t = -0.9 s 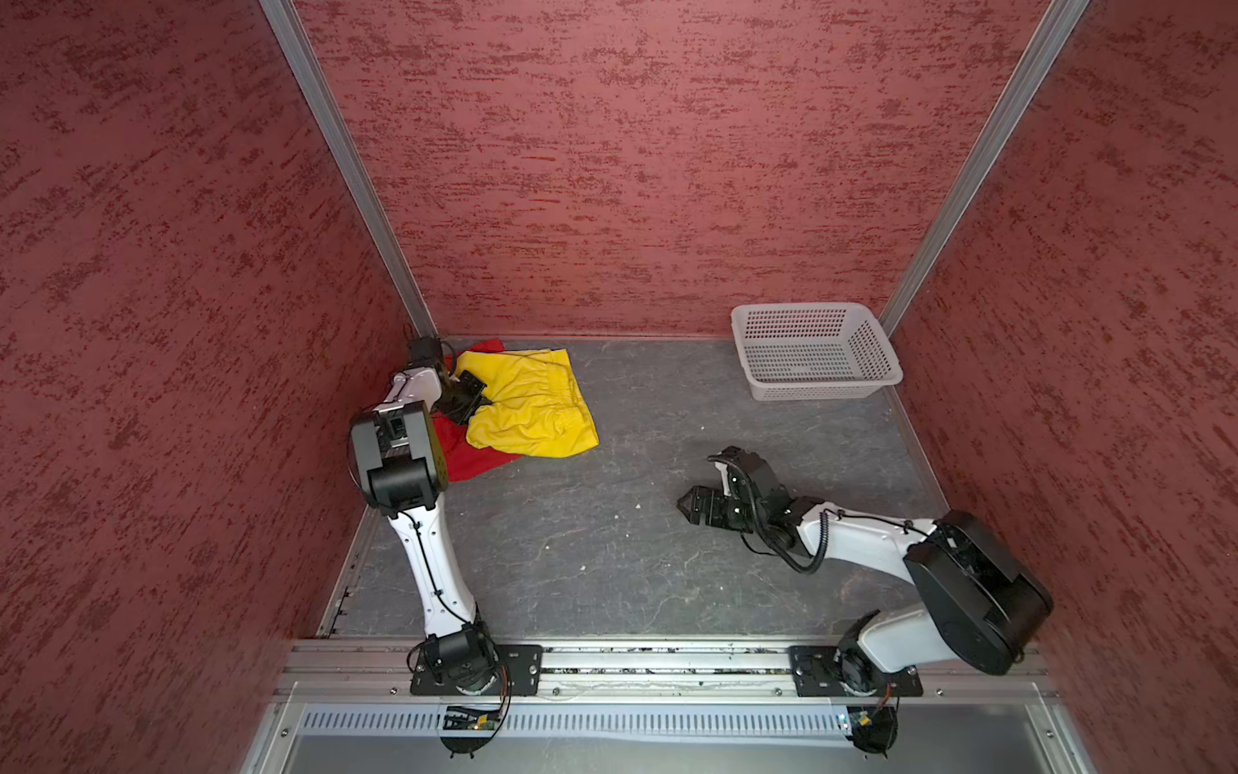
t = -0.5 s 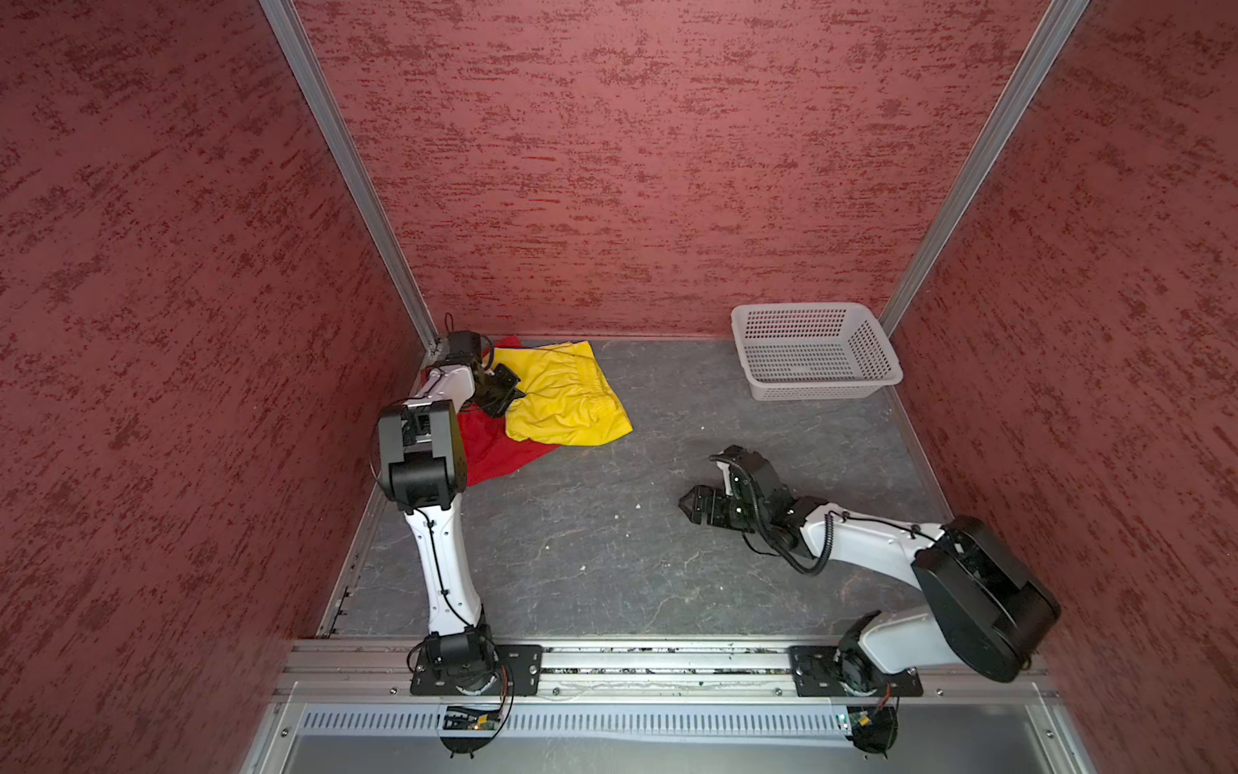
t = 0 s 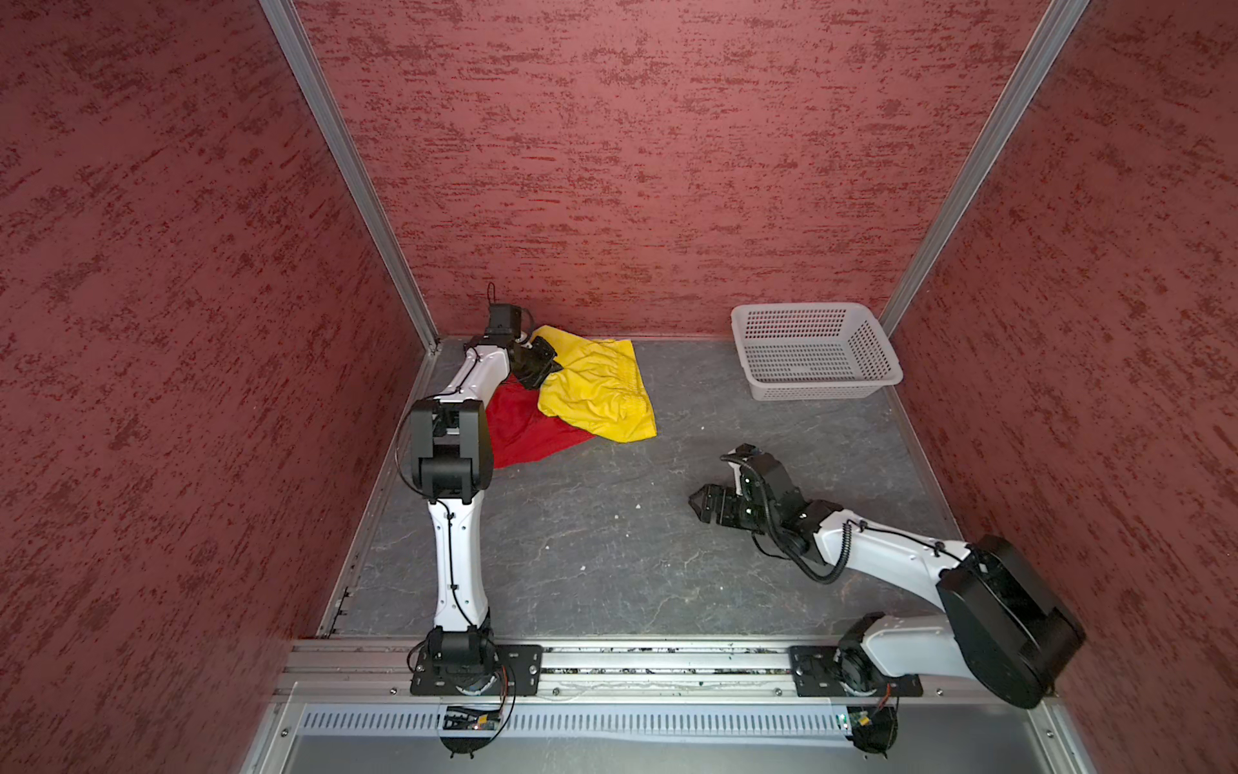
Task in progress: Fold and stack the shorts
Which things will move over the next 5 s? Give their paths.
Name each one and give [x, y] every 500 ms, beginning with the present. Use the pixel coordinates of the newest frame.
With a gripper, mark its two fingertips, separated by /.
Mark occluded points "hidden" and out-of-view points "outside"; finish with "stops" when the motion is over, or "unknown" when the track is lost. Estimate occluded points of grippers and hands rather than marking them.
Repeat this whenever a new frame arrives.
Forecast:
yellow shorts: [596, 385] [578, 360] [551, 394] [540, 408] stops
red shorts: [530, 406] [536, 402] [510, 408] [499, 410] stops
robot's left gripper: [560, 367]/[561, 366] [567, 315]/[568, 314] [523, 395]/[527, 389] [493, 427]/[511, 392] [440, 396]/[470, 356] [492, 392]/[492, 392] [496, 436]/[496, 435] [455, 389]/[489, 360] [450, 452]/[494, 432] [459, 457]/[503, 443] [479, 427]/[524, 422]
robot's right gripper: [690, 500]/[728, 507] [696, 508]/[733, 515] [695, 507]/[733, 514] [697, 509]/[734, 516] [715, 478]/[757, 485] [766, 420]/[813, 434] [771, 435]/[817, 451] [796, 424]/[847, 440] [819, 437]/[870, 452] [831, 439]/[879, 456] [814, 432]/[861, 441]

